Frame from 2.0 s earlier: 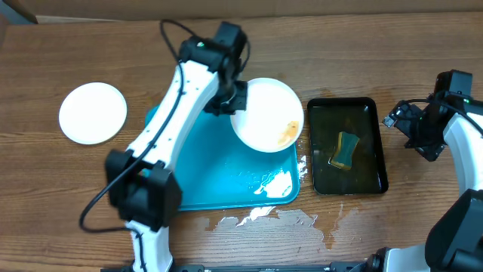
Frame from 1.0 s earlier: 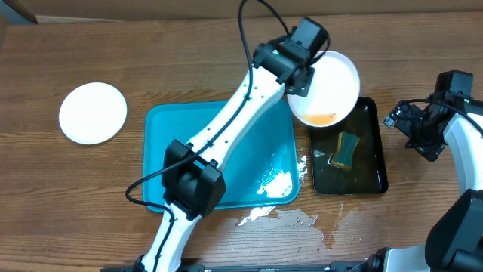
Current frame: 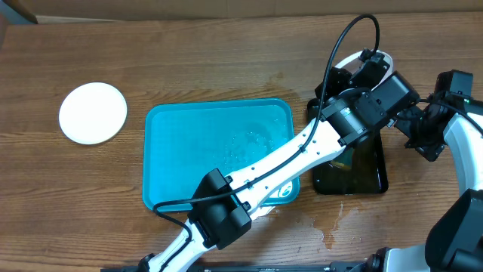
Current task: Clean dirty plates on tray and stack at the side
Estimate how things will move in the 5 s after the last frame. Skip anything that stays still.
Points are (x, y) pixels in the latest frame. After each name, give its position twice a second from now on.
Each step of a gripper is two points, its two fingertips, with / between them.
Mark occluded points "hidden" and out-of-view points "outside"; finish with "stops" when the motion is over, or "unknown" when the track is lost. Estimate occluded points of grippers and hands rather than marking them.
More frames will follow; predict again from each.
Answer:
white plate with sauce stain: (361, 80) (365, 78) (359, 85) (258, 81) (101, 79) (83, 100) (87, 110) (94, 112) stops
robot's left gripper: (329, 69)/(329, 69) (334, 69)/(334, 69) (328, 81)/(328, 81) (219, 78)/(219, 78) (70, 103)/(70, 103) (47, 133)/(47, 133) (54, 135)/(59, 126) (76, 124)/(93, 95) (139, 98)/(163, 79) (161, 96)/(189, 82) (161, 96)/(189, 82)
robot's right gripper: (386, 125)/(416, 147) (386, 125)/(416, 147) (386, 125)/(416, 147) (386, 125)/(416, 147) (386, 125)/(416, 147) (386, 125)/(416, 147) (386, 125)/(416, 147) (385, 125)/(416, 147) (385, 125)/(416, 147) (385, 125)/(416, 147) (398, 112)/(431, 135)

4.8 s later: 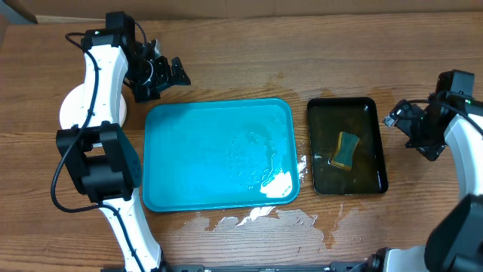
robot's left gripper: (161, 96)/(189, 82) (161, 96)/(189, 82) (161, 96)/(189, 82) (161, 96)/(189, 83) (161, 96)/(189, 82) (161, 96)/(189, 82) (161, 96)/(189, 82) (161, 96)/(189, 83) (172, 78)/(205, 69) (113, 80)/(168, 88) (111, 175)/(162, 176)
robot's right gripper: (386, 124)/(417, 146) (407, 105)/(446, 126) (398, 146)/(446, 148) (390, 143)/(438, 134) (370, 146)/(411, 141) (358, 152)/(395, 153) stops

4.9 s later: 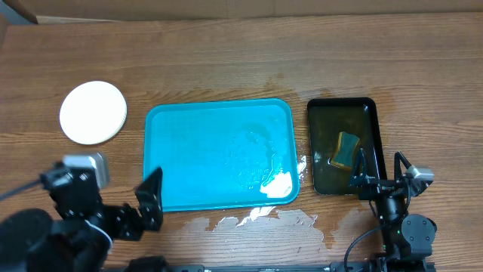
robot's left gripper: (101, 160)/(155, 162) (111, 149)/(162, 155) (111, 147)/(157, 149) (129, 162)/(164, 154) (128, 162)/(168, 158) stops
robot's right gripper: (359, 152)/(395, 153) (359, 152)/(395, 153) (359, 152)/(395, 153) (359, 152)/(395, 153) (358, 152)/(395, 153) (359, 152)/(395, 153) (359, 152)/(395, 153) (358, 152)/(395, 153) (350, 157)/(392, 149) stops

